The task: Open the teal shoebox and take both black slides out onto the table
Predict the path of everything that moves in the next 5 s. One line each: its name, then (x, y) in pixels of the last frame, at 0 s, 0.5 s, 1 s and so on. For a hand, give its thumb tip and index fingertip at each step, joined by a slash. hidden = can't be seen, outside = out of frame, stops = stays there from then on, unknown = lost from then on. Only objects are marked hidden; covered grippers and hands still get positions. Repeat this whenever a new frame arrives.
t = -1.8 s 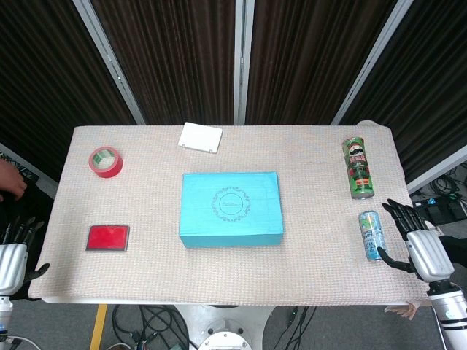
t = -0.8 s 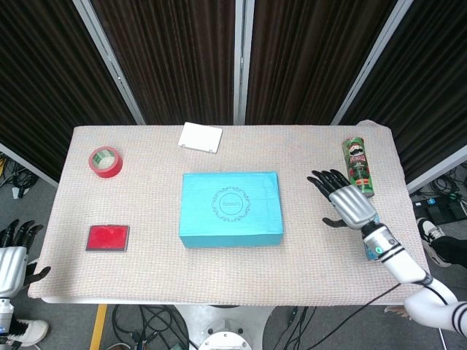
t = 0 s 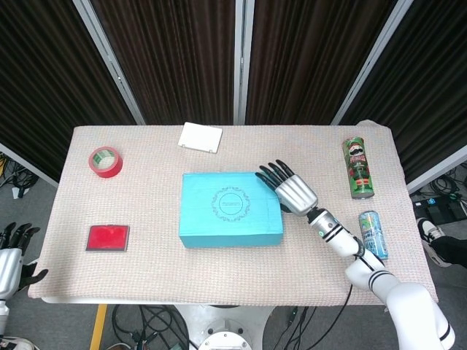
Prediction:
teal shoebox: (231, 209) (223, 210) (217, 208) (218, 197) (221, 186) (223, 185) (223, 185) (223, 185) (223, 185) (224, 189) (225, 192)
black slide sandal: hidden hidden hidden (220, 226) (220, 226) (220, 226) (220, 226) (220, 226) (220, 226) (222, 216) (236, 203)
right robot hand: (278, 206)/(255, 174) (275, 209)/(257, 184) (273, 203)/(263, 182) (267, 180)/(273, 155) (263, 161)/(284, 125) (263, 184)/(277, 138) (250, 228)/(244, 190) (241, 235)/(229, 205) (236, 231)/(231, 203) (236, 221)/(230, 191) (250, 208)/(243, 176)

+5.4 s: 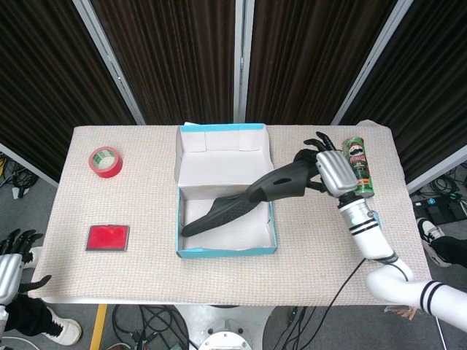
black slide sandal: (286, 181) (314, 188) (311, 203) (309, 219) stops
black slide sandal: (223, 212) (223, 212) (223, 212) (223, 212) (223, 212) (223, 212) (224, 211) (224, 205) (199, 191) (137, 190) (135, 206)
left robot hand: (51, 276)/(43, 235) (52, 271)/(45, 230) (89, 245)/(91, 202) (154, 231)/(170, 192) (195, 237)/(213, 201) (208, 233)/(220, 197) (210, 230)/(222, 197) (204, 224)/(219, 191) (174, 216)/(190, 178) (114, 218)/(130, 178) (113, 229)/(129, 189)
right robot hand: (305, 184)/(299, 152) (331, 188)/(322, 161) (326, 189)/(310, 149) (334, 188)/(325, 137) (341, 188)/(337, 136) (345, 187)/(342, 135) (347, 186)/(345, 133) (346, 184)/(345, 132) (344, 184)/(344, 132) (348, 188)/(346, 137) (355, 197)/(355, 145)

